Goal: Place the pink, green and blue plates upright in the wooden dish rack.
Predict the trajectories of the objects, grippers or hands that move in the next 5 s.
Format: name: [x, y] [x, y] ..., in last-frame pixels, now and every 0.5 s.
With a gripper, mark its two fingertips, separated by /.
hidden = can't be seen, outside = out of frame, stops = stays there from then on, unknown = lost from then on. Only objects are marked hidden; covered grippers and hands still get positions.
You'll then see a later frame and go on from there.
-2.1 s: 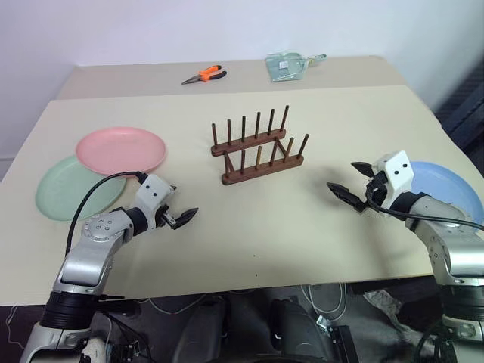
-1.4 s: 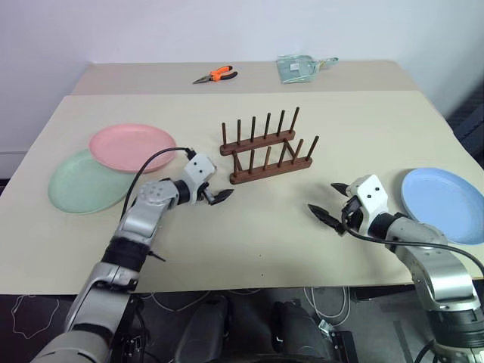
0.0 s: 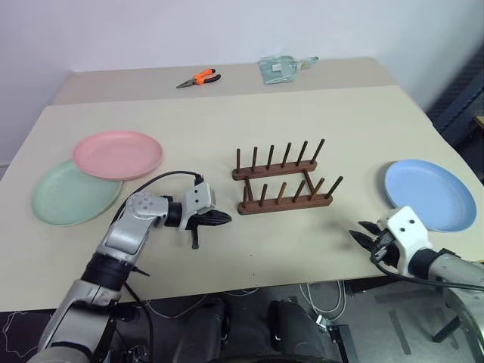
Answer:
wooden dish rack: [284, 181] [292, 171] [287, 154] [286, 153] [287, 154] [288, 154] [286, 154] [287, 154] [283, 153] stops
pink plate: [118, 154] [130, 152] [127, 152] [124, 152] [128, 146] [149, 122] [236, 69] [267, 82] [302, 90] [330, 104] [325, 131]
green plate: [77, 191] [90, 185] [86, 186] [84, 185] [85, 184] [85, 183] [82, 183] [83, 183] [79, 186] stops
blue plate: [430, 195] [441, 203] [438, 201] [437, 200] [438, 201] [438, 202] [438, 201] [438, 201] [434, 198] stops
left gripper: [232, 219]/[229, 216] [248, 206]/[245, 203] [233, 170]/[221, 162] [160, 147]/[142, 143] [95, 146]/[88, 155] [118, 136]/[112, 140] [192, 63]/[191, 72] [230, 67]/[225, 69] [243, 129]/[233, 118] [254, 181]/[241, 160] [239, 177]/[221, 159]
right gripper: [349, 230]/[358, 222] [323, 209]/[326, 206] [308, 192]/[320, 182] [291, 199]/[316, 178] [287, 198]/[311, 176] [284, 187]/[309, 160] [260, 147]/[276, 108] [271, 131]/[269, 122] [299, 125]/[305, 120] [322, 120]/[334, 118] [327, 122]/[345, 112]

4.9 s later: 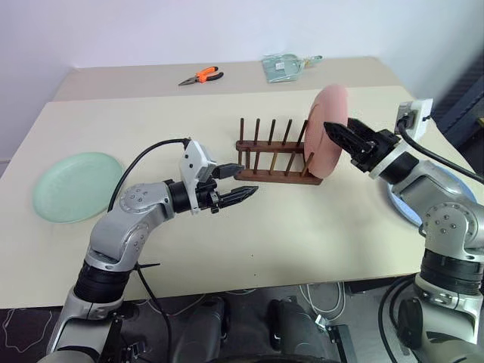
green plate: [79, 187] [76, 188] [122, 159] [180, 124] [237, 88] [252, 90] [287, 81] [286, 116] [294, 126] stops
blue plate: [433, 197] [430, 196] [431, 197] [431, 197] [431, 197] [432, 199] [431, 198] [431, 197] [438, 202] [438, 202] [434, 128]
left gripper: [259, 187]/[245, 166] [159, 138]/[123, 131] [136, 121]/[110, 124] [164, 97]/[150, 103] [193, 74]/[191, 82] [203, 88]/[193, 88] [199, 151]/[177, 140] [227, 165]/[207, 151] [237, 172]/[219, 156] [263, 186]/[248, 166] [263, 184]/[248, 164]
right gripper: [324, 123]/[338, 118] [340, 119]/[375, 86] [295, 158]/[310, 118] [273, 152]/[277, 117] [252, 147]/[245, 117] [255, 134]/[254, 129] [273, 109]/[286, 108] [283, 130]/[299, 125] [335, 147]/[365, 126] [382, 196]/[405, 178] [408, 135]/[422, 129]

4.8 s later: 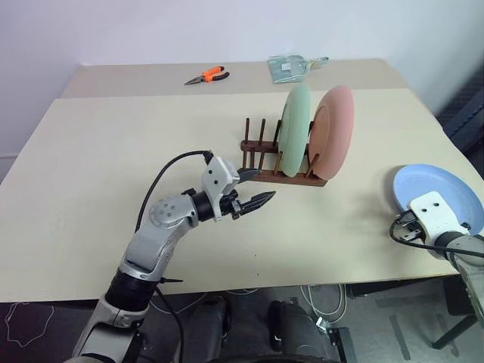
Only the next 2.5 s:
blue plate: [439, 201] [428, 19] [254, 82] [255, 99] [255, 117] [256, 127]
left gripper: [276, 191]/[262, 171] [243, 172]/[227, 154] [191, 147]/[170, 134] [194, 153]/[173, 139] [197, 158]/[177, 144] [195, 164]/[175, 150]
right gripper: [405, 211]/[413, 203] [412, 20]/[435, 18] [250, 70]/[262, 72] [297, 98]/[315, 91] [344, 125]/[369, 110] [378, 183]/[404, 166]

